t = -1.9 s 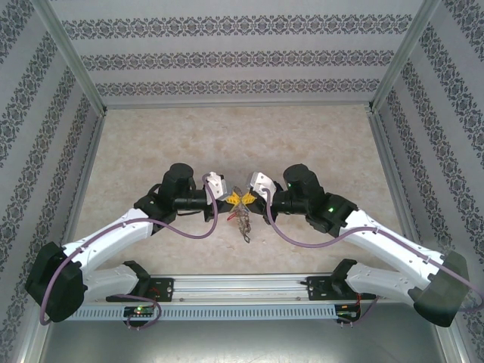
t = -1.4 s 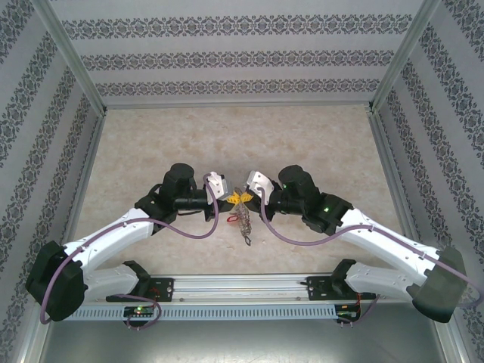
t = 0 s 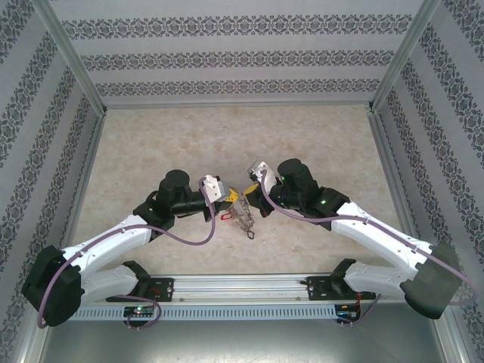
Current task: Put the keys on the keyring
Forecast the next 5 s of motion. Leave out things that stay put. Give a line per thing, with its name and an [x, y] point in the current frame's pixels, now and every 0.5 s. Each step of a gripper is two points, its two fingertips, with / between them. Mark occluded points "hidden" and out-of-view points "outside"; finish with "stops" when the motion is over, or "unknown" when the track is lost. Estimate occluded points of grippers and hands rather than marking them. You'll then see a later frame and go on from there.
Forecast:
robot's left gripper: [237, 197]/[238, 198] [239, 200]/[239, 200] [238, 202]/[238, 202] [235, 202]/[236, 203] [234, 200]/[237, 207] [234, 202]/[237, 211] [240, 202]/[244, 211] [241, 201]/[245, 209] [241, 200]/[244, 206] [243, 201]/[244, 203] [244, 201]/[244, 202]

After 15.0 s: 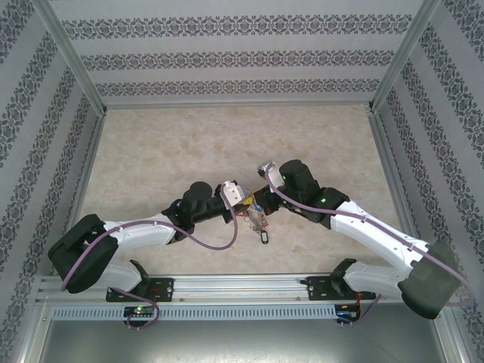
key with blue tag: [259, 206] [261, 206] [263, 206] [265, 206] [265, 206] [265, 206] [267, 204] [268, 205] stops
robot's left gripper: [250, 194]/[252, 199] [252, 196]/[253, 197] [251, 197]/[251, 197] [252, 196]/[255, 203] [257, 193]/[260, 199] [259, 196]/[259, 197] [258, 198]/[258, 199] [257, 197]/[259, 202] [256, 195]/[260, 204] [260, 193]/[263, 201] [262, 196]/[263, 202]
robot's right gripper: [254, 195]/[254, 195] [255, 194]/[256, 194] [264, 193]/[264, 193] [261, 195]/[261, 195] [260, 195]/[260, 195] [262, 195]/[262, 195] stops

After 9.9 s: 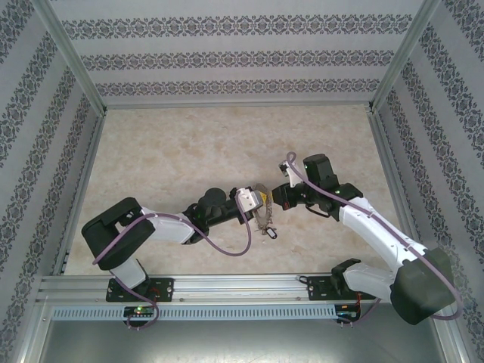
large metal keyring with tags: [262, 206] [262, 205] [264, 205] [265, 206] [268, 204] [268, 205] [267, 206] [267, 205] [268, 202] [268, 199] [229, 195]
key with blue tag: hidden hidden hidden [273, 200] [276, 197] [276, 201] [274, 201] [272, 200] [271, 198] [270, 196] [244, 185]
robot's left gripper: [265, 197]/[265, 197] [266, 196]/[267, 196] [268, 195]/[268, 195] [268, 194]/[268, 195] [269, 194]/[269, 195] [269, 196]/[269, 196] [268, 197]/[268, 197] [268, 198]/[268, 199] [268, 194]/[271, 200] [247, 185]/[255, 199] [200, 171]/[217, 185]
robot's right gripper: [271, 195]/[271, 195] [272, 196]/[272, 196] [272, 195]/[272, 195] [271, 195]/[271, 195] [274, 190]/[274, 190] [271, 194]/[271, 194] [274, 194]/[274, 194] [273, 196]/[273, 196] [271, 196]/[271, 196] [267, 184]/[267, 184] [244, 175]/[244, 175]

